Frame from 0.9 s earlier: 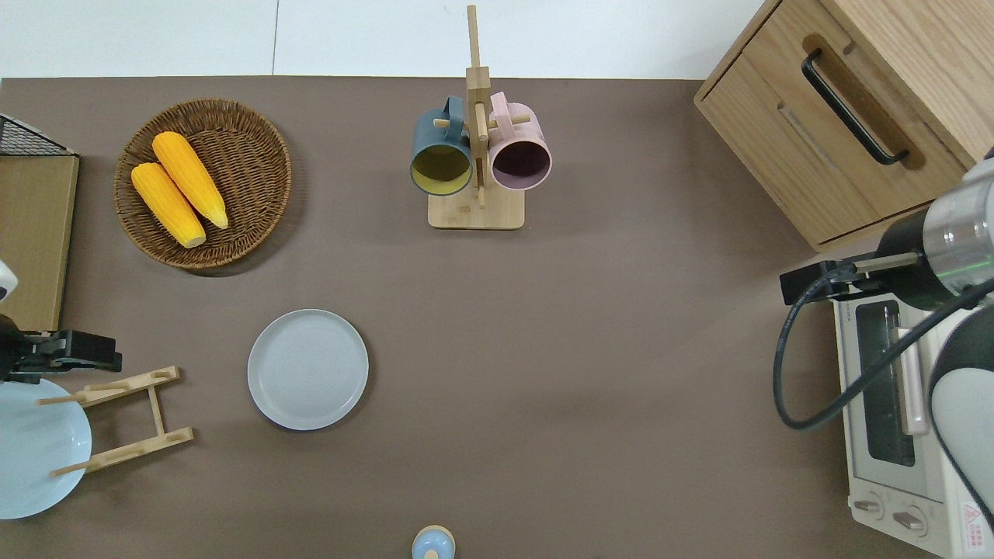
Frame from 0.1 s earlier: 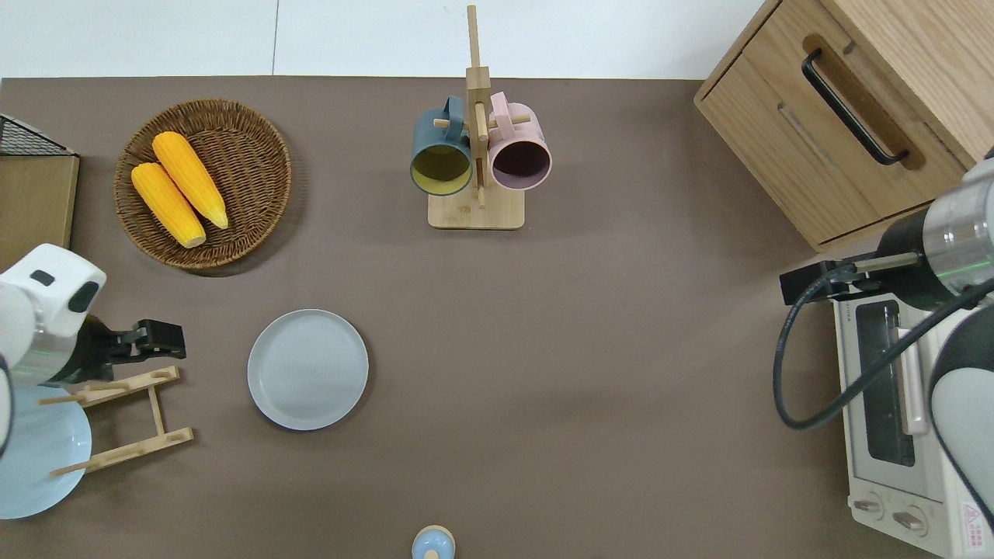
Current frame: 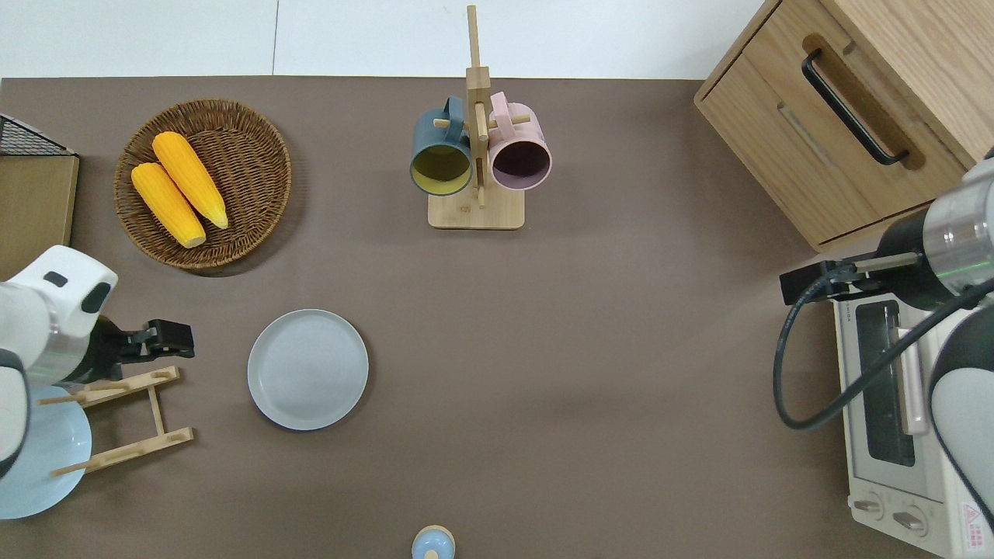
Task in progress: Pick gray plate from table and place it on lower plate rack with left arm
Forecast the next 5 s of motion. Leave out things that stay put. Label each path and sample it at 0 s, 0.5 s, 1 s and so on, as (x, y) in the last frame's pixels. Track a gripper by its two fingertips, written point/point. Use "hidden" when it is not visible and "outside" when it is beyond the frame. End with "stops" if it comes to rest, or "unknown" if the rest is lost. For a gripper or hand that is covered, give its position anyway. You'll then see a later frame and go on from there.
gray plate: (308, 370) (308, 370) (307, 370) (306, 370) (304, 371) (298, 368) (223, 385) (153, 402) (103, 419) (94, 422) (105, 419)
left gripper: (193, 351)/(189, 334) (245, 368)/(242, 356) (271, 389)/(270, 379) (267, 386)/(268, 378) (262, 383)/(265, 377) (255, 379)/(258, 373) (188, 383)/(192, 376) (128, 386)/(131, 379) (94, 385)/(97, 379) (97, 379)/(100, 373) (119, 374)/(125, 364)

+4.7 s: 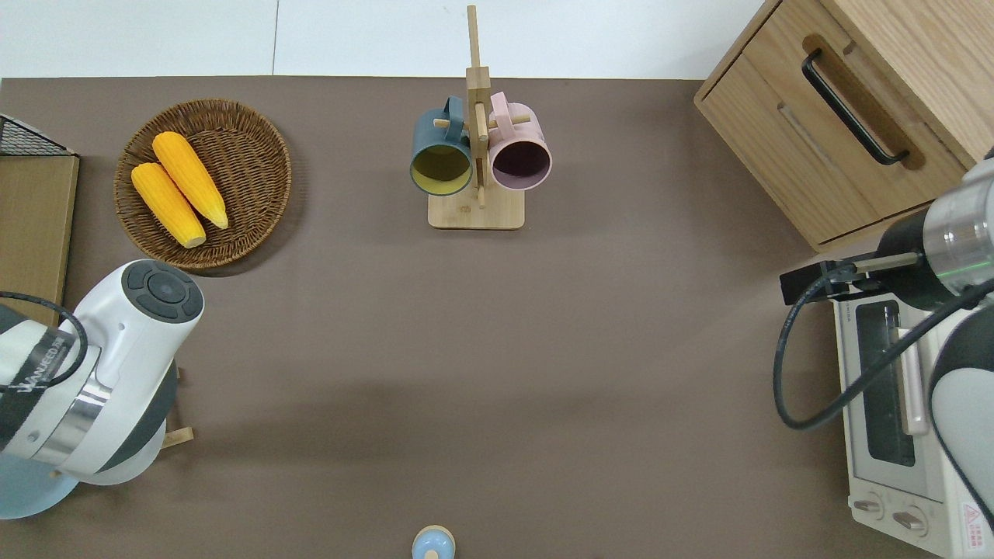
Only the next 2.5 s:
left gripper: (109, 374)/(112, 368) (129, 374)/(136, 361) (149, 374)/(160, 354) (111, 356)/(114, 338) (100, 367)/(97, 347) (106, 360)/(99, 342)

